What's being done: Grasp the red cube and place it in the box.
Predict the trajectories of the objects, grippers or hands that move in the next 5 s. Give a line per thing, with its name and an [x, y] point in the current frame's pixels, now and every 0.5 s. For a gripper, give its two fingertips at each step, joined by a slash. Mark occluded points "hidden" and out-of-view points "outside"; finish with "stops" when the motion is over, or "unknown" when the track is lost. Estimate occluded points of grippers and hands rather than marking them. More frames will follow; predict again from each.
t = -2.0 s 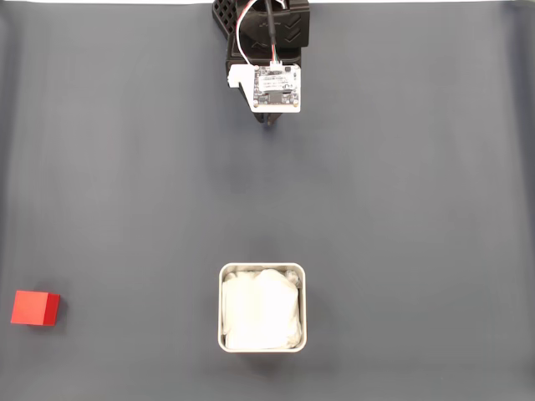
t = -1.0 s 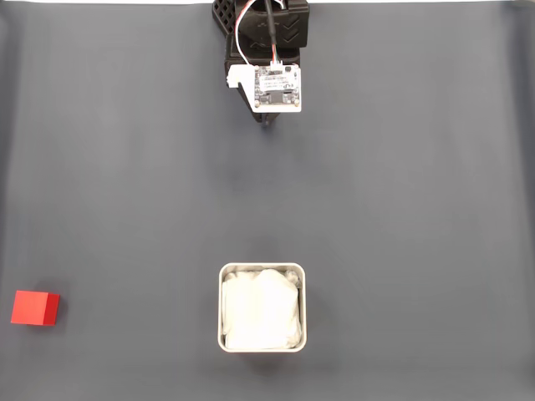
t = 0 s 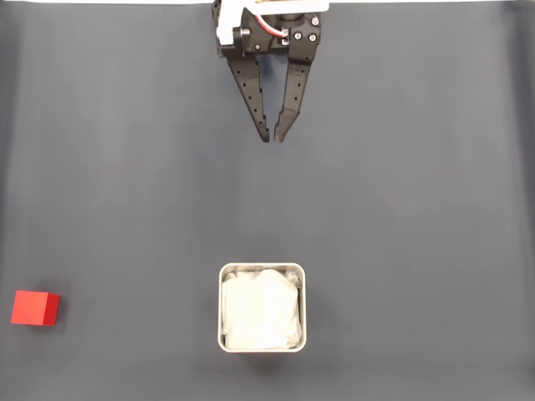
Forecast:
black robot gripper: [267, 141]/[278, 142] [247, 145]/[258, 147] [198, 153]/[209, 157] [151, 163]/[173, 177] [104, 172]/[137, 197] [73, 196]/[122, 229] [54, 221]/[111, 259] [32, 238]/[89, 280] [19, 259]/[77, 301] [14, 274]/[71, 315] [13, 285]/[69, 326]

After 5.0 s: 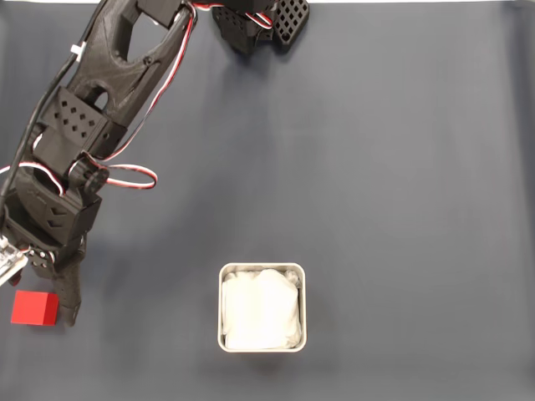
red cube: [35, 308] [35, 308] [41, 309] [41, 309] [44, 312] stops
black robot gripper: [13, 285]/[69, 326] [7, 297]/[63, 338] [24, 288]/[79, 329] [24, 287]/[80, 327] [29, 293]/[84, 334] [28, 299]/[83, 340] [24, 304]/[79, 345] [21, 307]/[76, 349] [16, 303]/[69, 345] [11, 299]/[63, 342] [8, 297]/[60, 340]

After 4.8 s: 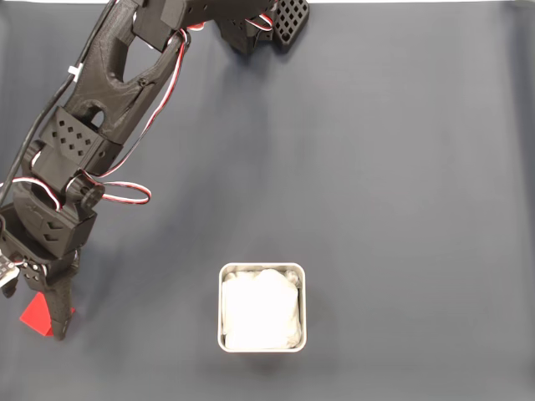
red cube: [47, 314] [47, 314] [47, 314] [47, 314] [47, 314] [47, 314] [45, 316] [51, 318] [56, 320] [88, 325] [153, 330]
black robot gripper: [8, 297]/[59, 340] [9, 297]/[61, 339] [14, 301]/[67, 341] [26, 298]/[79, 338] [30, 301]/[85, 339] [33, 304]/[92, 341] [33, 305]/[74, 336] [35, 308]/[77, 337] [38, 311]/[80, 339] [69, 318]/[112, 343] [133, 326]/[178, 345]

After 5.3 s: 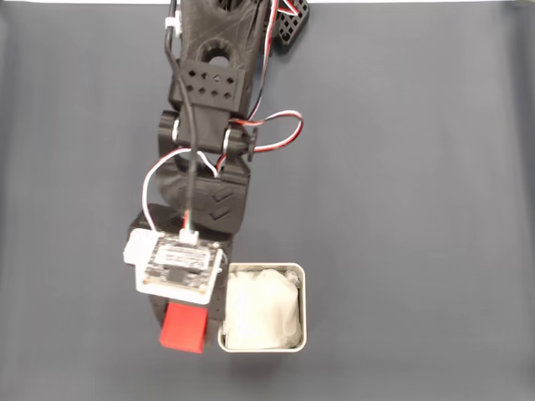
red cube: [185, 327] [225, 312] [253, 305] [261, 305] [261, 303] [276, 317] [263, 297] [252, 299] stops
black robot gripper: [164, 327]/[209, 341] [203, 316]/[249, 325] [231, 310]/[276, 317] [240, 310]/[285, 316] [240, 309]/[284, 314] [239, 310]/[318, 304] [239, 308]/[328, 305] [238, 304]/[313, 303] [237, 277]/[251, 280] [243, 223]/[254, 225] [250, 168]/[257, 169]

